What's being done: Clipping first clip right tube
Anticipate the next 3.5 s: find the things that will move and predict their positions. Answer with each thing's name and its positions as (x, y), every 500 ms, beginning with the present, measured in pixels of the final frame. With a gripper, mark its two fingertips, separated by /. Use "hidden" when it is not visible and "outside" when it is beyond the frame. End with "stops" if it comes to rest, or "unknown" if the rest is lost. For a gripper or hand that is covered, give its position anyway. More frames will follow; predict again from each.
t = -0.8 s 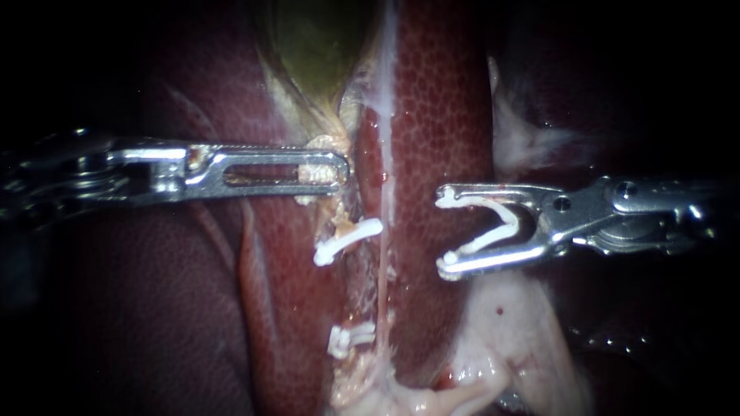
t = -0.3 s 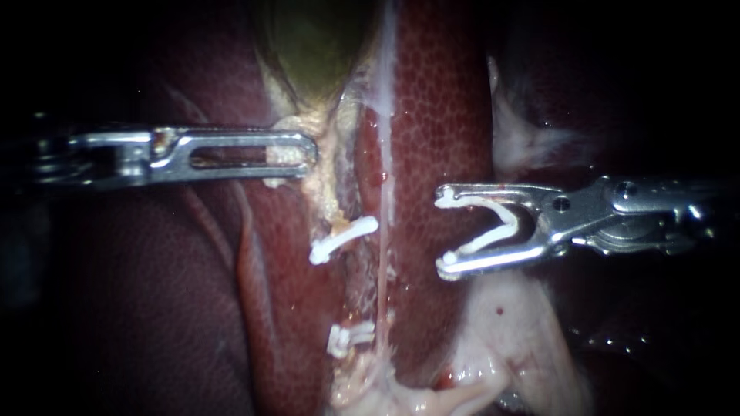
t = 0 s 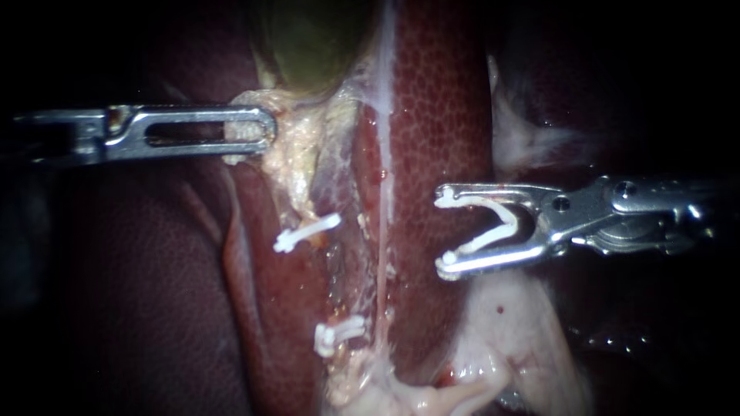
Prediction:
white surgical clip: (481, 228) (476, 239) (439, 272) (413, 287) (393, 293) (381, 299) (376, 303) (375, 303)
right gripper: (437, 193)/(438, 272) (434, 206)/(435, 283) (402, 244)/(403, 310) (382, 261)/(377, 319) (364, 270)/(357, 324) (351, 284)/(346, 327) (344, 298)/(341, 324) (343, 304)/(341, 314)

